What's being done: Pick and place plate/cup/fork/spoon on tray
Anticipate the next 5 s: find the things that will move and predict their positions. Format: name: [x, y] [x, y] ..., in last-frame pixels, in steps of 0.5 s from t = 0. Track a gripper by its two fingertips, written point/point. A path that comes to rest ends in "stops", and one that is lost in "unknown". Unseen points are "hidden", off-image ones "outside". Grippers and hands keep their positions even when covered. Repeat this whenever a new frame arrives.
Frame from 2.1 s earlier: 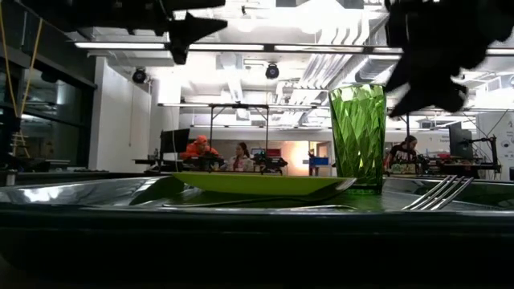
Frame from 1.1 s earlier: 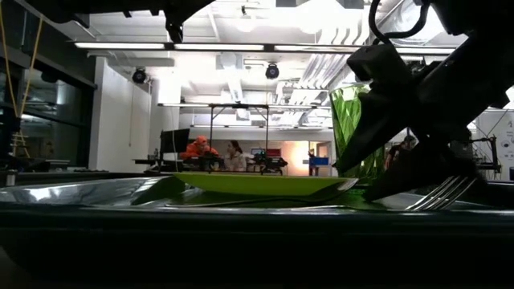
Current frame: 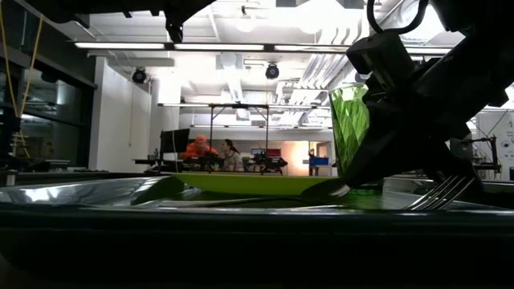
dark green tray: [257, 229] [266, 229] [277, 230] [288, 231] [288, 231] [294, 231] [299, 231] stops
lime green plate: [259, 184] [268, 184] [277, 185] [282, 185] stops
translucent green cup: [358, 138] [362, 139] [366, 139] [369, 140] stops
metal spoon: [261, 198] [281, 198] [302, 199] [321, 200] [326, 199] [335, 202] [341, 204] stops
metal fork: [358, 207] [363, 209] [368, 210] [372, 211] [372, 211] [376, 212] stops
robot's left gripper: outside outside outside outside outside outside outside outside outside [151, 7]/[150, 6] [137, 51]/[137, 50]
robot's right gripper: [347, 182]/[348, 182] [361, 183]/[361, 183] [399, 187]/[399, 187] [410, 183]/[410, 183] [417, 177]/[417, 177] [419, 179]/[424, 184] [423, 139]/[439, 160] [420, 75]/[418, 96] outside [350, 2]/[350, 3] outside

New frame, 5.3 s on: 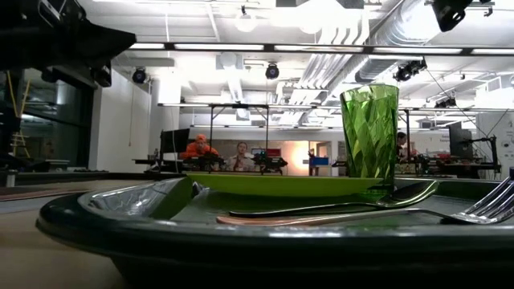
robot's left gripper: [136, 39]/[136, 39] [136, 43]/[136, 43] [136, 44]/[136, 44] [137, 48]/[137, 48] [137, 48]/[137, 48] [133, 45]/[133, 45] [129, 64]/[128, 64] stops
robot's right gripper: outside [410, 4]/[410, 4] [402, 49]/[402, 49] [412, 61]/[412, 61] [413, 65]/[413, 65] stops

